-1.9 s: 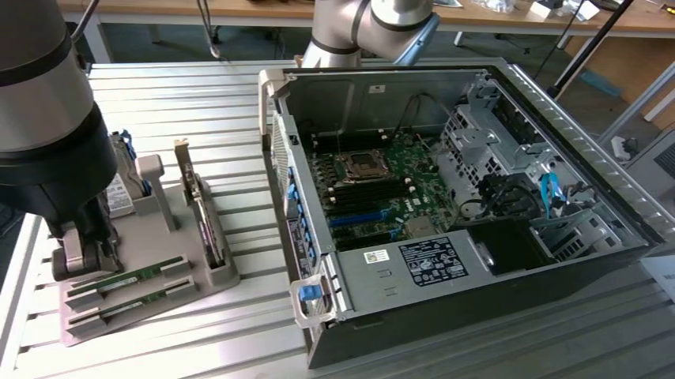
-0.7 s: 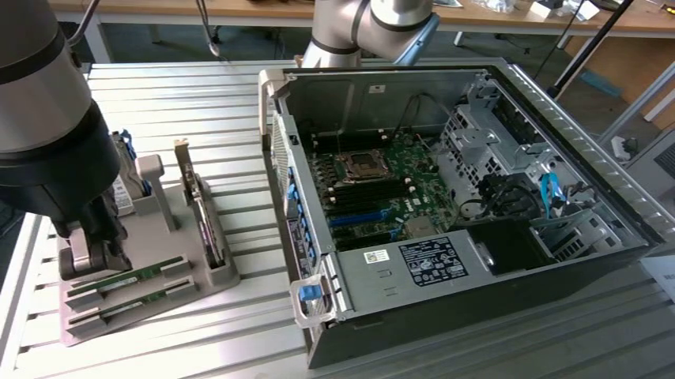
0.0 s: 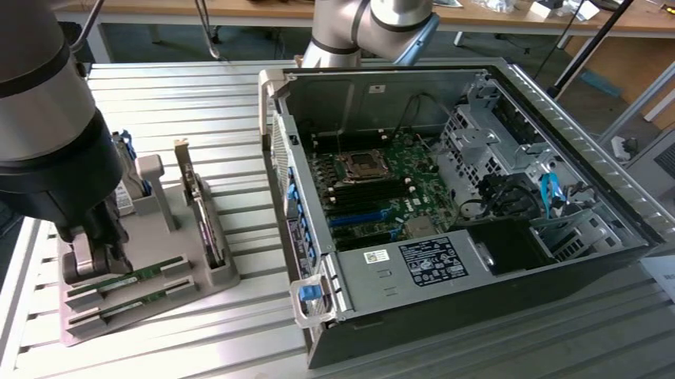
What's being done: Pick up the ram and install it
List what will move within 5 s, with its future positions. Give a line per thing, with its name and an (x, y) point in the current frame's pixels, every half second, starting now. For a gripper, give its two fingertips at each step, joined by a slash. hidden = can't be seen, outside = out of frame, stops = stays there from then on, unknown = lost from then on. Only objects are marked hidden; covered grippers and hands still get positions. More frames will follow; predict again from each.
gripper: (121, 244)/(124, 272) (123, 251)/(127, 278) (126, 258)/(129, 285) (128, 265)/(132, 292) (130, 274)/(134, 301) (133, 281)/(137, 308) (136, 285)/(140, 312) (139, 289)/(143, 315) (141, 292)/(145, 318) (144, 293)/(148, 318) (146, 287)/(150, 311)

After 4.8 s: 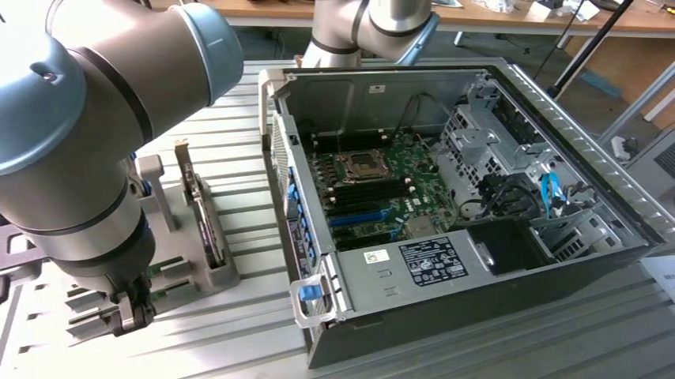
gripper: (145, 290)/(149, 315) (147, 287)/(151, 311) (149, 290)/(153, 313) (148, 290)/(151, 313) (142, 290)/(145, 314) (136, 290)/(139, 314) (136, 290)/(139, 313) (136, 290)/(139, 313) (137, 295)/(139, 308) stops

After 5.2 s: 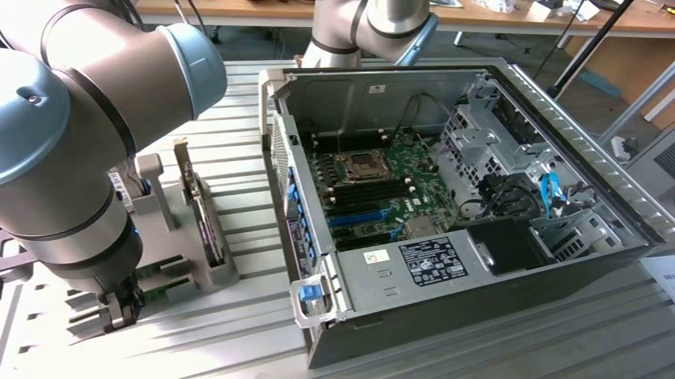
green RAM stick: (131, 301) (130, 300) (129, 298) (127, 295) (124, 293) (121, 289) (117, 284) (110, 277) (102, 270) (96, 263) (90, 256)
gripper: (137, 300)/(138, 303) (137, 300)/(137, 303) (135, 298)/(136, 301) (133, 295)/(133, 298) (130, 291)/(130, 294) (127, 288)/(127, 290) (123, 283)/(123, 285) (119, 277)/(119, 280) (113, 271)/(114, 274) (106, 261)/(106, 264) (100, 255)/(101, 258)

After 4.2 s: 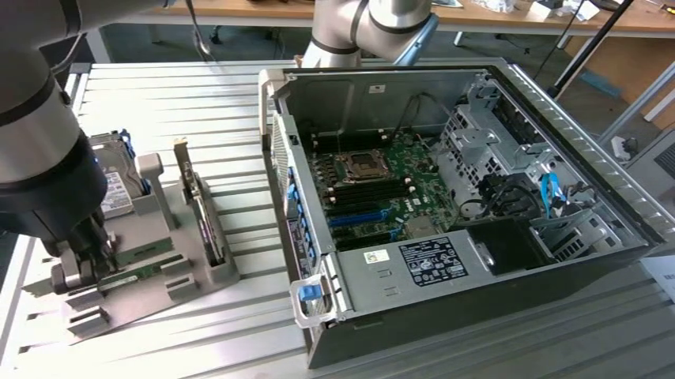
green RAM stick: (99, 267) (94, 261) (88, 254) (83, 247) (77, 240) (72, 236) (71, 234) (72, 234) (85, 231) (108, 226) (137, 223)
gripper: (109, 266)/(110, 269) (104, 259)/(104, 262) (98, 252)/(99, 256) (93, 246)/(93, 249) (87, 238)/(87, 242) (82, 232)/(82, 236) (81, 230)/(81, 234) (81, 230)/(81, 234) (95, 228)/(96, 232) (119, 225)/(120, 229) (145, 222)/(146, 225)

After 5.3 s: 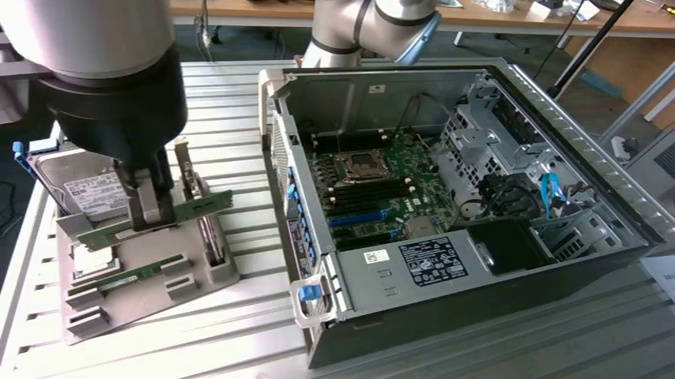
green RAM stick: (155, 221) (179, 218) (204, 215) (228, 212) (252, 208) (275, 206) (290, 204) (305, 202) (321, 201) (328, 200) (330, 199)
gripper: (161, 219)/(162, 223) (191, 216)/(192, 219) (213, 213)/(213, 216) (239, 209)/(240, 212) (259, 206)/(260, 209) (278, 204)/(279, 207) (294, 202)/(295, 204) (309, 199)/(310, 202) (323, 198)/(325, 200) (333, 196)/(334, 199) (333, 196)/(335, 199)

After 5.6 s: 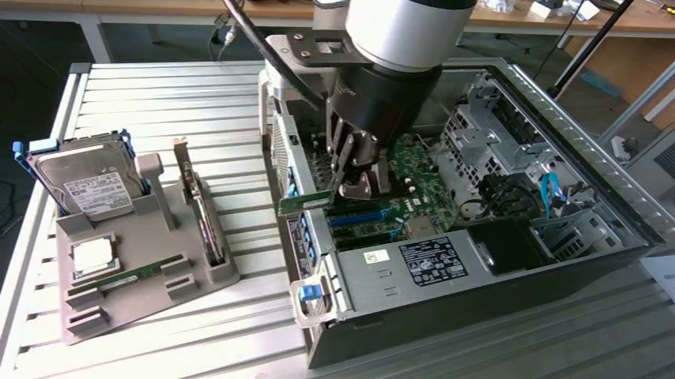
green RAM stick: (339, 197) (350, 195) (362, 193) (375, 191) (387, 189) (399, 188) (410, 187) (422, 185) (433, 181) (439, 177) (445, 172)
gripper: (339, 195)/(340, 198) (352, 193)/(353, 196) (362, 192)/(364, 194) (377, 189)/(379, 192) (389, 188)/(390, 191) (399, 187)/(400, 189) (410, 185)/(411, 188) (422, 184)/(423, 186) (434, 180)/(435, 183) (439, 176)/(440, 178) (443, 171)/(445, 173)

